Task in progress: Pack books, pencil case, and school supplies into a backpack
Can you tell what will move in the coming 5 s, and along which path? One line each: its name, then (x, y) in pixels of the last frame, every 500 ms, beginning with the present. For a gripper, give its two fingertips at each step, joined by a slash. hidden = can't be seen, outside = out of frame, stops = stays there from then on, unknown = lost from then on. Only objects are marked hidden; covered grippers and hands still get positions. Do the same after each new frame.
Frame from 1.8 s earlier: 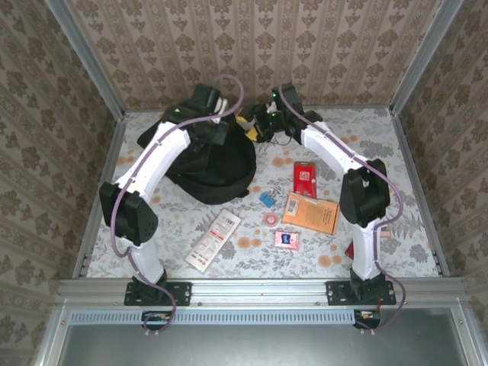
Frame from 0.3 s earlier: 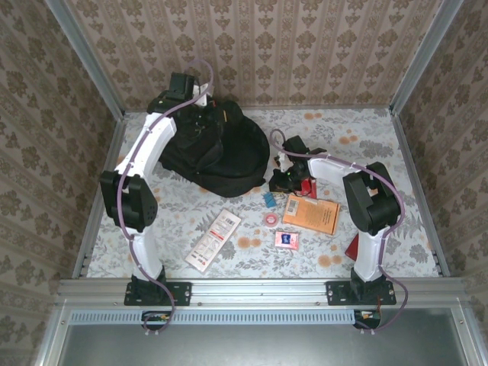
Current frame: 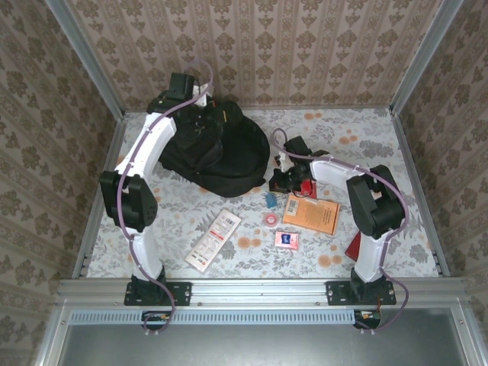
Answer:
black backpack: (214, 150) (211, 146) (213, 146) (216, 152) (217, 154) (215, 154) (215, 155) (215, 155) (212, 157) (206, 159) (205, 159)
blue binder clip: (271, 199) (268, 167) (242, 136) hidden hidden hidden hidden hidden hidden hidden hidden
robot's left gripper: (212, 118)/(212, 117) (204, 111)/(205, 111) (208, 111)/(209, 111) (212, 101)/(212, 100) (209, 105)/(209, 105) (209, 108)/(209, 108) (211, 112)/(213, 109) (214, 119)/(215, 118) (197, 118)/(197, 118) (192, 126)/(192, 126) (194, 130)/(194, 130)
robot's right gripper: (271, 190)/(272, 190) (270, 156)/(270, 156) (244, 125)/(244, 125) (223, 126)/(231, 133) (239, 134)/(249, 140) (229, 147)/(240, 140) (222, 138)/(222, 138) (222, 140)/(222, 139) (230, 143)/(240, 137) (263, 186)/(277, 183) (256, 218)/(274, 207)

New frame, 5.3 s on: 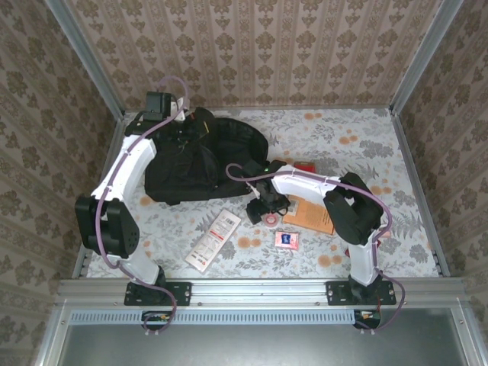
black backpack: (205, 159) (205, 159) (205, 159) (205, 159) (205, 160) (201, 161) (195, 164) stops
pink tape roll: (271, 220) (271, 220) (271, 218) (263, 163) (243, 150) (222, 146) hidden hidden hidden hidden hidden
robot's right gripper: (259, 219)/(278, 208) (267, 223)/(280, 215) (267, 220)/(278, 214) (265, 181)/(277, 179) (235, 135)/(246, 137) (216, 142)/(228, 144) (196, 146)/(213, 151) (212, 144)/(235, 145) (260, 169)/(286, 168) (280, 231)/(308, 228) (270, 239)/(295, 230)

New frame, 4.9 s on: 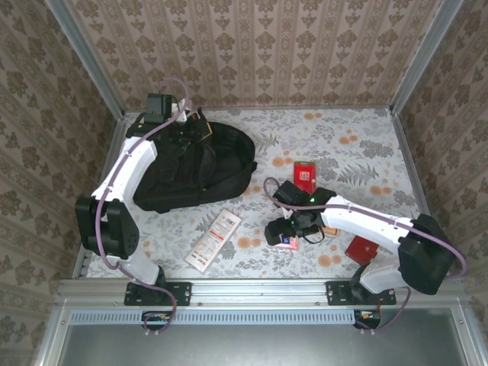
black backpack: (194, 166) (195, 166) (195, 166) (196, 166) (199, 166) (213, 165) (223, 165) (213, 166) (218, 165) stops
pink tape roll: hidden hidden hidden hidden hidden (231, 157) (243, 160) (233, 160) stops
pink tissue pack: (287, 240) (285, 242) (285, 246) (283, 246) (279, 231) (267, 172) (254, 161) (244, 163) hidden hidden hidden
robot's left gripper: (198, 130)/(199, 129) (201, 131)/(201, 131) (201, 132)/(201, 132) (202, 132)/(202, 132) (203, 133)/(203, 133) (219, 128)/(220, 128) (221, 127)/(221, 126) (217, 125)/(217, 124) (212, 130)/(213, 129) (211, 129)/(211, 129) (216, 131)/(217, 131)
robot's right gripper: (273, 239)/(298, 230) (268, 242)/(291, 231) (270, 253)/(292, 241) (278, 251)/(291, 243) (276, 243)/(289, 235) (260, 170)/(274, 169) (244, 154)/(258, 158) (221, 155)/(239, 164) (262, 146)/(287, 152) (376, 204)/(395, 227) (381, 212)/(387, 239)

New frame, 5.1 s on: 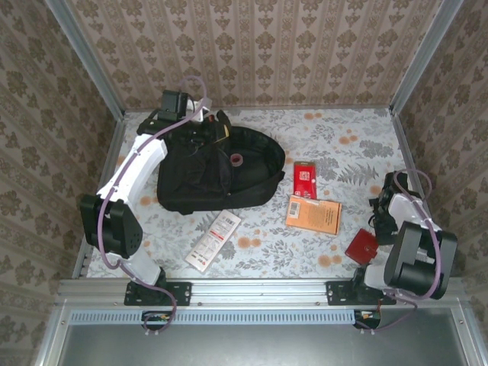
black backpack: (218, 165) (218, 165) (218, 165) (218, 165) (218, 165) (218, 165) (219, 166) (223, 167) (222, 163) (216, 161) (209, 161)
pink tape roll: (236, 160) (236, 160) (236, 160) (236, 160) (236, 160) (236, 160) (237, 161) (242, 163) hidden hidden (222, 153)
small pink stapler: hidden hidden hidden hidden (341, 191) (336, 181) (318, 169) (257, 155) (238, 162) hidden hidden
robot's left gripper: (216, 131)/(216, 131) (215, 131)/(216, 131) (212, 130)/(212, 130) (210, 130)/(211, 129) (210, 130)/(211, 129) (210, 130)/(211, 130) (216, 131)/(217, 131) (218, 130)/(218, 130) (210, 119)/(211, 119) (205, 120)/(206, 119) (187, 118)/(188, 118)
robot's right gripper: (379, 213)/(385, 239) (376, 218)/(383, 235) (369, 211)/(378, 222) (342, 188)/(353, 197) (339, 189)/(352, 197) (343, 188)/(352, 193) (317, 158)/(327, 162) (249, 148)/(258, 151) (220, 156)/(234, 162) (223, 153)/(240, 158) (238, 173)/(254, 173)

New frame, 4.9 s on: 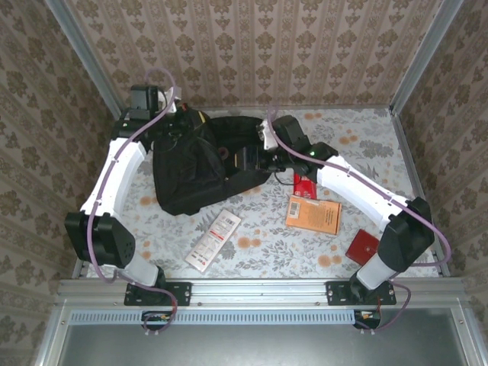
black backpack: (211, 160) (198, 165) (198, 165) (198, 165) (198, 165) (202, 165) (211, 166) (220, 166) (226, 165) (226, 164) (226, 161)
pink tape roll: (222, 153) hidden hidden hidden hidden hidden hidden (233, 162) (239, 161) (240, 160) hidden
flat white stationery packet: (213, 240) (213, 240) (213, 240) (213, 241) (219, 235) (247, 210) (285, 176) (299, 149) (271, 137) (250, 136) (240, 147)
robot's left gripper: (190, 118)/(190, 117) (187, 123)/(188, 123) (188, 123)/(188, 123) (188, 124)/(188, 123) (189, 124)/(190, 124) (199, 126)/(200, 126) (212, 127)/(212, 126) (216, 125)/(216, 124) (217, 121)/(217, 121) (213, 116)/(213, 116) (205, 110)/(205, 110)
robot's right gripper: (238, 161)/(254, 161) (237, 202)/(250, 201) (233, 210)/(243, 210) (231, 212)/(237, 212) (238, 214)/(239, 214) (274, 185)/(275, 185) (308, 154)/(308, 154) (303, 118)/(303, 118) (279, 98)/(280, 98) (248, 110)/(248, 111) (240, 131)/(240, 132)

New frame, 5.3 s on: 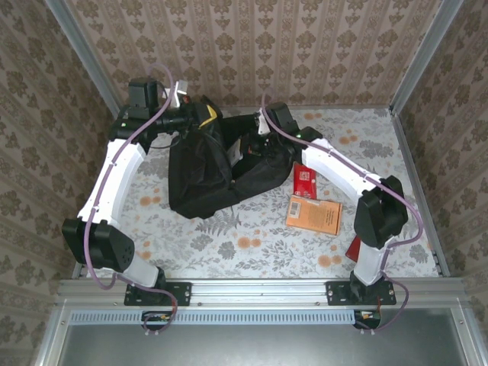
black backpack: (226, 159) (235, 162) (244, 164) (249, 169) (228, 166) (208, 169) (204, 170) stops
flat white stationery packet: (235, 153) (246, 161) (257, 170) (263, 183) (242, 179) (224, 181) stops
orange book: (313, 214) (313, 214) (313, 214) (313, 214) (313, 214) (313, 214) (310, 213) (307, 211) stops
dark red wallet: (362, 247) (362, 247) (362, 247) (362, 247) (362, 247) (362, 247) (355, 243) (346, 237) (337, 232) stops
robot's left gripper: (205, 110)/(205, 110) (205, 112)/(205, 112) (205, 112)/(205, 111) (231, 125)/(231, 125) (203, 130)/(203, 129) (191, 135)/(191, 135) stops
robot's right gripper: (241, 146)/(243, 147) (230, 157)/(245, 157) (250, 149)/(270, 147) (259, 147)/(277, 148) (273, 153)/(299, 155) (343, 196)/(371, 211) (354, 227)/(377, 244) (347, 226)/(363, 239) (334, 215)/(346, 225) (335, 215)/(355, 229) (329, 224)/(350, 236)

